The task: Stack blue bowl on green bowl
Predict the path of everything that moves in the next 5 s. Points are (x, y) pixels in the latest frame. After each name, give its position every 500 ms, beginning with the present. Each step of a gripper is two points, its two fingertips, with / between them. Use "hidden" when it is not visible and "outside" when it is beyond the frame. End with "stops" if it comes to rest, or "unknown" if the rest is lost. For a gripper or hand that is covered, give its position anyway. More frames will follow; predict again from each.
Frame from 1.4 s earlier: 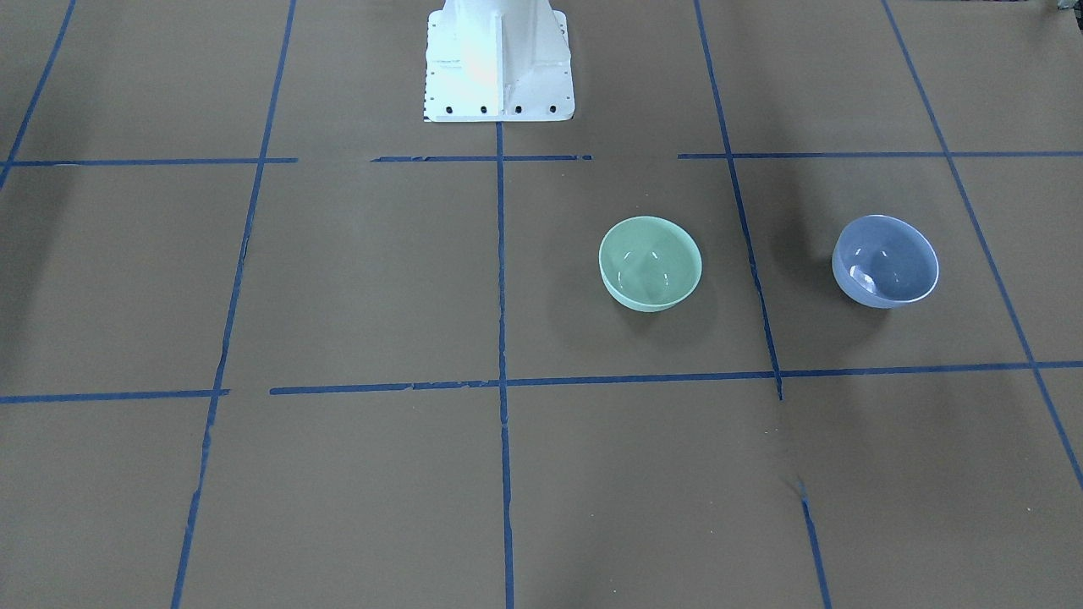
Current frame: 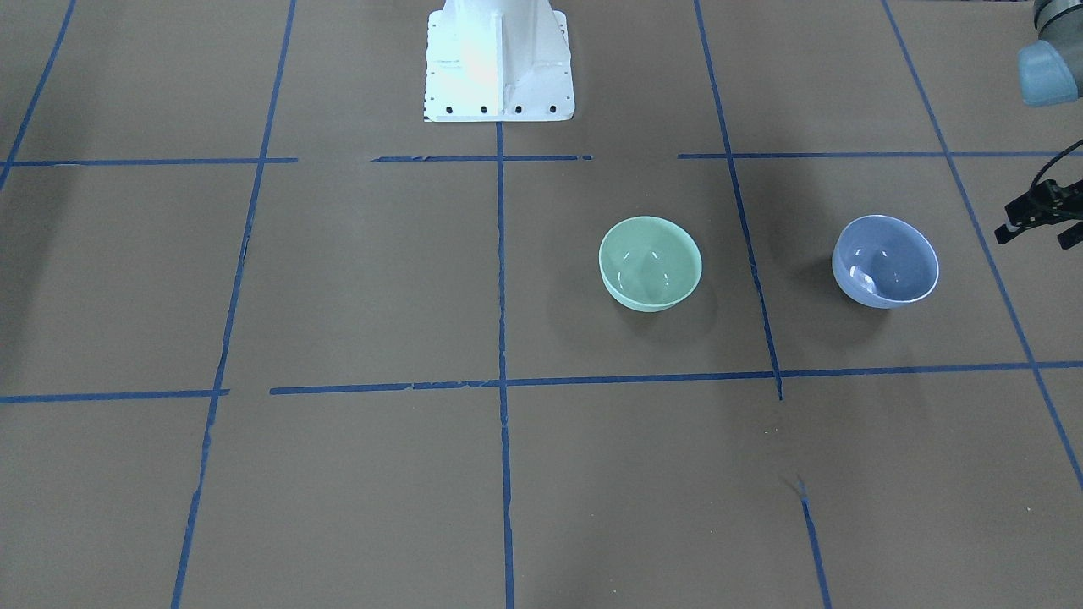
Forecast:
blue bowl: (885, 261) (885, 261) (885, 250) (885, 232) (889, 211) (927, 158) (854, 142) (787, 157) (725, 193) (667, 228) (656, 249)
robot's left gripper: (1057, 244)/(999, 238) (968, 251)/(916, 248) (938, 259)/(896, 256) (916, 252)/(909, 251) (924, 220)/(921, 220) (970, 164)/(967, 164) (945, 134)/(942, 134) (787, 167)/(785, 167) (732, 219)/(730, 219) (709, 229)/(707, 228) (702, 234)/(698, 234)

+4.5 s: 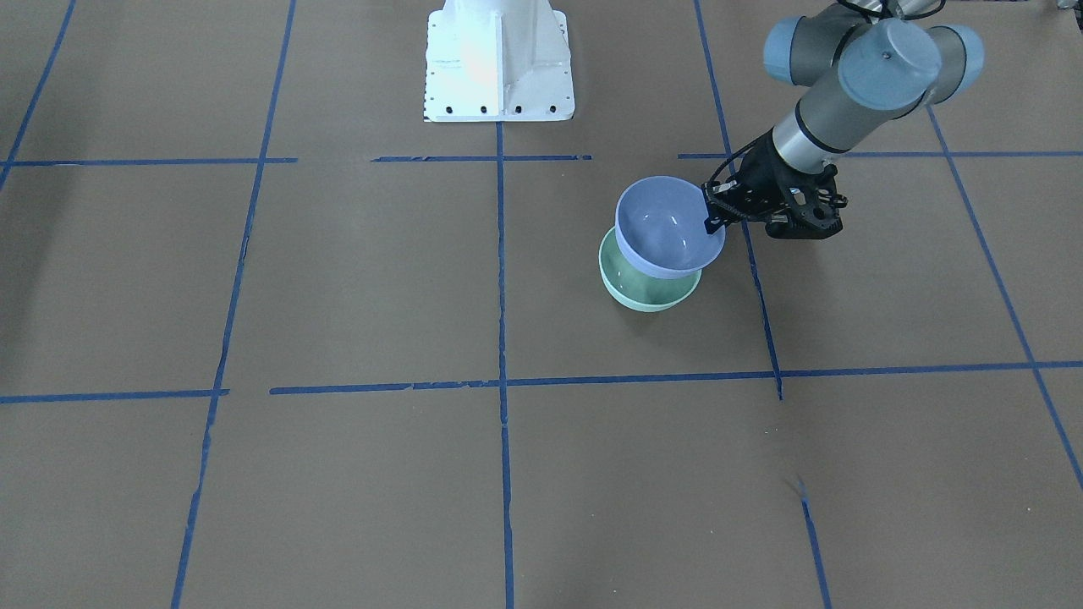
blue bowl: (668, 227) (657, 247) (653, 256) stops
robot's left gripper: (711, 228)/(708, 228) (701, 233)/(699, 233) (723, 238)/(685, 235) (785, 244)/(728, 236) (935, 264)/(864, 248) outside/(1021, 263) outside outside stops

